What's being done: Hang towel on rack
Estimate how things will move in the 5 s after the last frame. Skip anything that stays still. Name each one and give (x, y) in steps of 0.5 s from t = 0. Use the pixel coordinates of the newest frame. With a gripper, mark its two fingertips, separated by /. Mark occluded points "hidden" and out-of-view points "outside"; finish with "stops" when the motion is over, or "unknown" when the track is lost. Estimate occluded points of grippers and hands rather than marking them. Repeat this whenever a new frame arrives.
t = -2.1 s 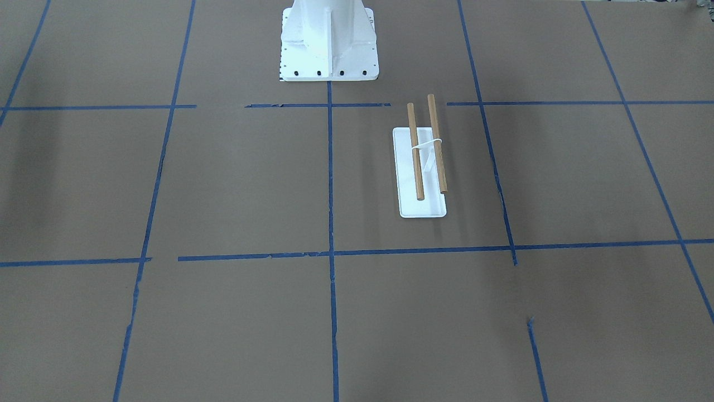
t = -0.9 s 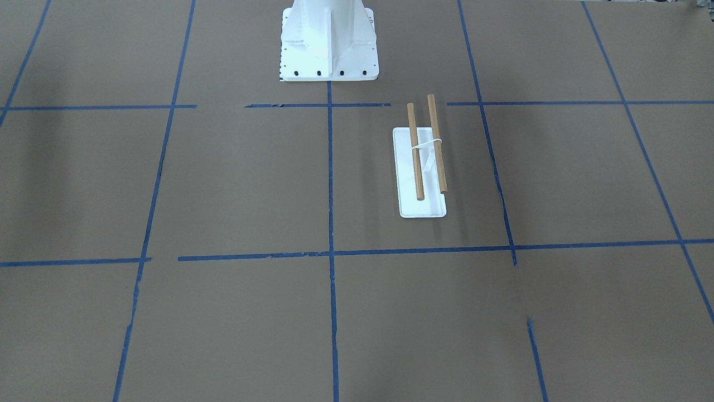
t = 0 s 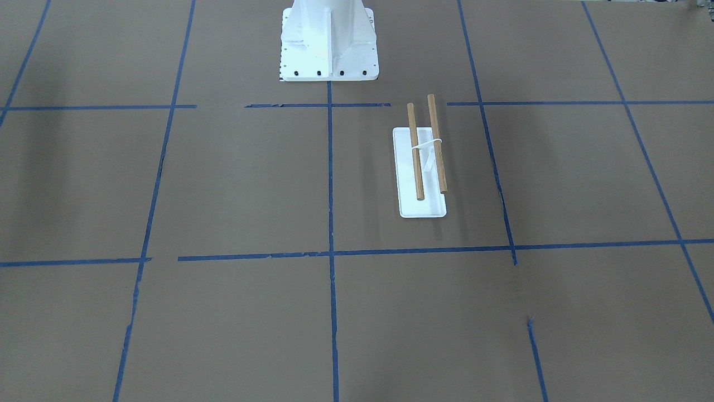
purple towel: hidden hidden hidden hidden hidden hidden hidden hidden (57, 233) (118, 213) (183, 188)
robot's left gripper: outside outside outside outside outside outside outside outside (709, 188)/(658, 172) (560, 178)/(520, 170) (436, 156)/(400, 160)
robot's right gripper: outside outside outside outside outside outside outside outside outside (98, 190)/(96, 191) (191, 158)/(190, 159)

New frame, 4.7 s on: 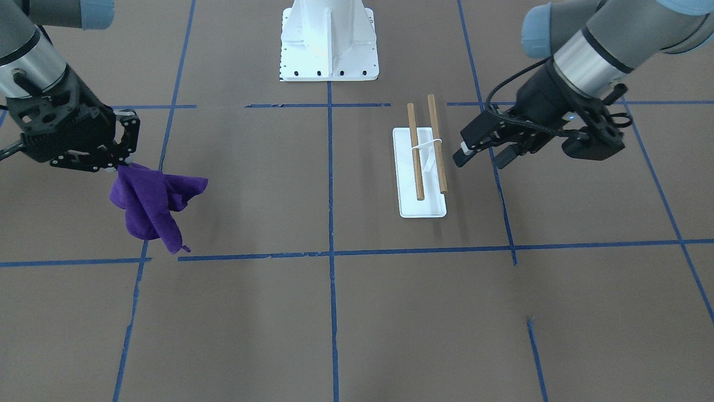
purple towel: (154, 201) (206, 178) (257, 156) (287, 141) (289, 135) (291, 129) (292, 128) (293, 127) (293, 126) (315, 155) (337, 183)
robot's left gripper: (495, 165)/(458, 163) (403, 155)/(368, 162) (371, 150)/(337, 159) (361, 152)/(329, 161) (351, 155)/(323, 163) (345, 153)/(317, 160) (341, 152)/(315, 159) (336, 149)/(311, 155) (328, 148)/(313, 151) (322, 148)/(321, 149) (324, 147)/(323, 147)
robot's right gripper: (135, 175)/(134, 176) (223, 146)/(222, 147) (266, 122)/(265, 123) (275, 114)/(274, 115) (280, 104)/(279, 105) (282, 102)/(281, 103) (283, 102)/(282, 103) (284, 101)/(283, 102) (284, 101)/(283, 102) (284, 100)/(283, 102) (287, 90)/(267, 113)

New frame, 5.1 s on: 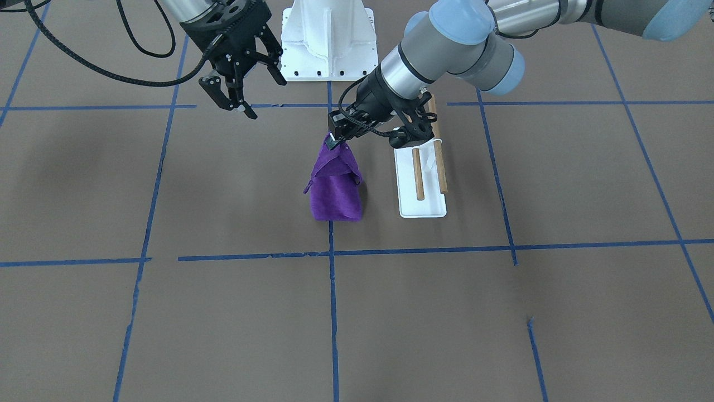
purple towel: (336, 185) (362, 175) (388, 168) (414, 164) (441, 160) (433, 161) (425, 163) stops
robot's left gripper: (330, 146)/(329, 146) (367, 139)/(367, 139) (420, 143)/(419, 143) (480, 155)/(479, 155) (500, 159)/(500, 159) (509, 161)/(494, 160) (592, 176)/(551, 166) outside/(683, 167) outside outside outside
robot's right gripper: (281, 89)/(256, 118) (228, 141)/(188, 169) (124, 214)/(78, 244) outside outside outside outside outside stops

